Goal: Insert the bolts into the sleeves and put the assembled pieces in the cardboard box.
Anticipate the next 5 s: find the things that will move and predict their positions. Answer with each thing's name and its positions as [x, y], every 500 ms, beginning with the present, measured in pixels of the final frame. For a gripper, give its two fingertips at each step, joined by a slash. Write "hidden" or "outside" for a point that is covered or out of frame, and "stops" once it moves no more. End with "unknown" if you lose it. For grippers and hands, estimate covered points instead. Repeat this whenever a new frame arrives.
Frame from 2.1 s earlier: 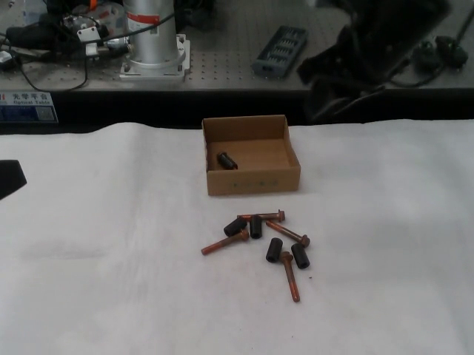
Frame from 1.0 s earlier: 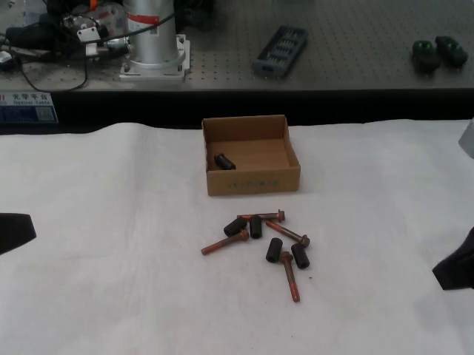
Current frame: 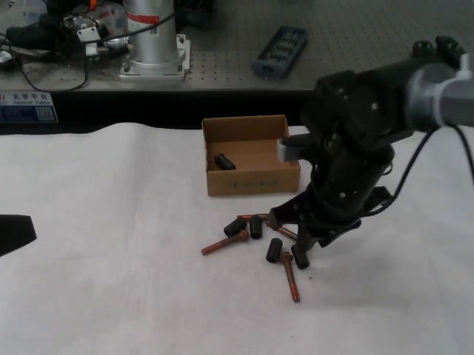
black sleeve: [300, 256] [300, 256] [300, 256] [300, 256] [300, 256] [302, 256] [314, 243] [370, 207] [435, 247] [459, 264] [458, 265]
robot's left gripper: outside/[11, 225] outside/[11, 226] outside/[11, 226] outside/[11, 226] outside/[11, 227] outside/[3, 226] [16, 239]/[45, 234] [163, 244]/[188, 258] [223, 202]/[239, 226] [237, 217]/[247, 240] [238, 233]/[247, 255]
robot's right gripper: [302, 245]/[318, 242] [298, 255]/[313, 251] [299, 249]/[315, 244] [298, 261]/[313, 256] [294, 259]/[309, 254] [299, 260]/[305, 257] [312, 237]/[319, 234] [370, 226]/[378, 222] [451, 261]/[460, 257] [456, 272]/[465, 267] [456, 272]/[465, 267]

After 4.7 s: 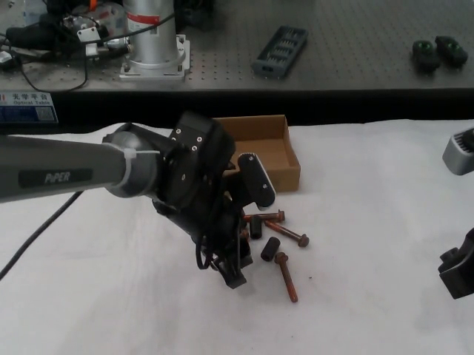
black sleeve: [458, 265] [458, 265] [461, 263] [464, 261] [467, 259] [382, 251] [297, 243] [210, 250] [182, 222] [173, 211] [168, 205]
copper-coloured bolt: [226, 242] [226, 242] [223, 245] [220, 248] [217, 251] [193, 215] [170, 180] [140, 157] [147, 137] [152, 132] [156, 129]
robot's left gripper: [242, 231]/[250, 253] [239, 231]/[248, 254] [241, 230]/[250, 251] [245, 240]/[248, 245] [241, 241]/[244, 246] [238, 180]/[243, 183] [206, 122]/[211, 124] [150, 168]/[155, 168] [145, 114]/[150, 112] [145, 109]/[149, 107] [149, 110]/[152, 108]
robot's right gripper: [456, 272]/[465, 267] [456, 272]/[465, 267] [456, 272]/[465, 267] [467, 267]/outside [467, 266]/outside [404, 235]/[411, 232] [302, 243]/[307, 239] [201, 251]/[207, 248] [174, 221]/[180, 219] [160, 199]/[166, 197] [159, 200]/[165, 198]

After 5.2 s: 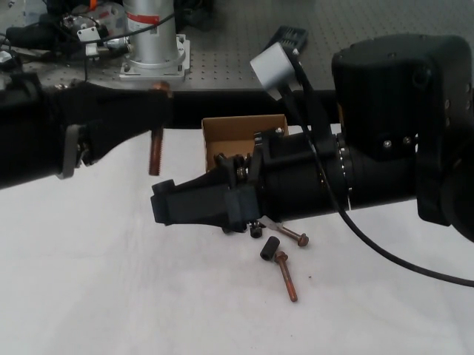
black sleeve: [166, 203] [166, 201] [167, 199] [168, 199] [186, 175] [199, 176] [187, 191] [169, 196] [171, 198] [170, 193] [169, 186]
copper-coloured bolt: [158, 129] [160, 131] [163, 133] [165, 136] [166, 147] [165, 142] [165, 133] [165, 130] [165, 119] stops
robot's left gripper: [150, 103]/[154, 101] [165, 104]/[169, 102] [163, 104]/[166, 102] [162, 113]/[166, 111] [164, 128]/[168, 126] [162, 114]/[166, 113] [161, 108]/[165, 107] [161, 109]/[165, 107] [160, 94]/[164, 93] stops
robot's right gripper: [160, 200]/[165, 198] [155, 198]/[160, 196] [160, 192]/[166, 190] [161, 193]/[167, 191] [190, 161]/[195, 161] [197, 181]/[202, 180] [178, 204]/[182, 202] [162, 190]/[166, 188] [165, 198]/[169, 196] [165, 194]/[170, 192] [163, 183]/[168, 181]

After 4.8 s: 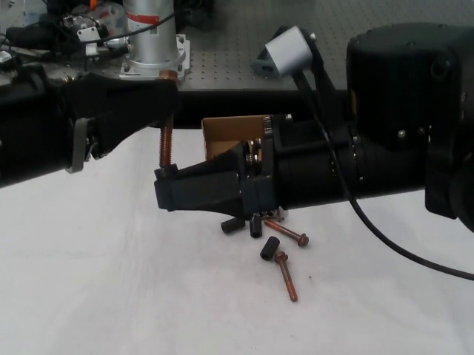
black sleeve: [170, 189] [169, 182] [178, 183] [187, 184] [189, 189] [191, 192] [191, 188] [194, 180] [226, 150] [245, 133] [244, 133]
copper-coloured bolt: [167, 119] [167, 122] [171, 130] [176, 138] [178, 146] [182, 153] [185, 161] [194, 177] [228, 161] [246, 142] [245, 138]
robot's left gripper: [162, 94]/[166, 91] [164, 97]/[168, 95] [164, 103]/[168, 100] [169, 123]/[173, 120] [169, 125]/[173, 123] [175, 135]/[179, 134] [177, 146]/[181, 145] [174, 157]/[193, 152] [136, 152]/[158, 142] outside outside
robot's right gripper: [163, 186]/[168, 184] [165, 179]/[170, 177] [177, 169]/[182, 168] [182, 178]/[186, 176] [184, 184]/[188, 181] [186, 189]/[190, 186] [184, 177]/[188, 174] [186, 168]/[190, 165] [233, 148]/[238, 147] [240, 109]/[246, 110] [244, 136]/[249, 137]

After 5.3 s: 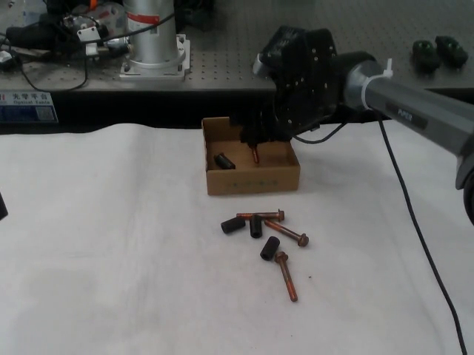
black sleeve: [249, 138] [239, 144] [229, 150] [225, 152] stops
copper-coloured bolt: [251, 146] [242, 150] [233, 155] [229, 157] stops
copper-coloured bolt: [287, 277] [287, 277] [287, 277] [287, 277] [287, 277] [287, 277] [287, 277] [287, 277] [290, 276] [323, 248] [387, 261]
robot's left gripper: outside outside outside outside outside outside outside outside outside outside [103, 232]/[131, 256]
robot's right gripper: [244, 137]/[258, 138] [254, 133]/[270, 135] [314, 126]/[335, 122] [355, 240]/[381, 228] [359, 301]/[387, 293] [286, 278]/[308, 270] [275, 268]/[295, 262] [275, 272]/[294, 266] [284, 268]/[288, 267] [315, 241]/[319, 239] [400, 251]/[404, 248]

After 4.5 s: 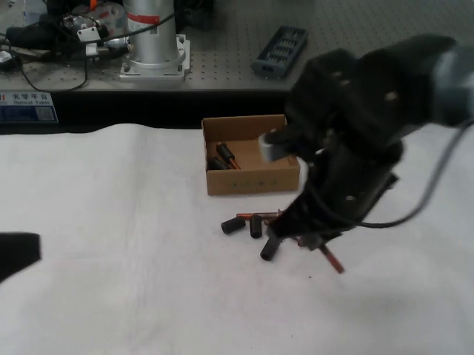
copper-coloured bolt: [323, 248] [387, 261] [439, 269] [453, 260] [455, 272] [455, 276] [455, 276] [425, 251] [358, 206] [268, 164] [215, 152]
black sleeve: [233, 225] [233, 225] [233, 225] [233, 225] [233, 225] [233, 225] [223, 232] [204, 239] [192, 254] [196, 249] [201, 216]
robot's left gripper: outside [103, 232]/[131, 256] [198, 183]/[214, 210] [231, 196]/[243, 219] [231, 210]/[241, 232] [235, 210]/[245, 231] [237, 220]/[241, 229] [207, 194]/[212, 203] [182, 255]/[190, 265] [190, 237]/[199, 243] [195, 208]/[203, 211]
robot's right gripper: [315, 241]/[319, 239] [400, 251]/[404, 248] [425, 259]/[430, 256] [440, 241]/[445, 239] [446, 262]/[451, 260] [446, 262]/[451, 260] [446, 262]/[451, 260] [434, 254]/[439, 252] [350, 189]/[354, 189] [239, 129]/[241, 131] [209, 132]/[211, 134]

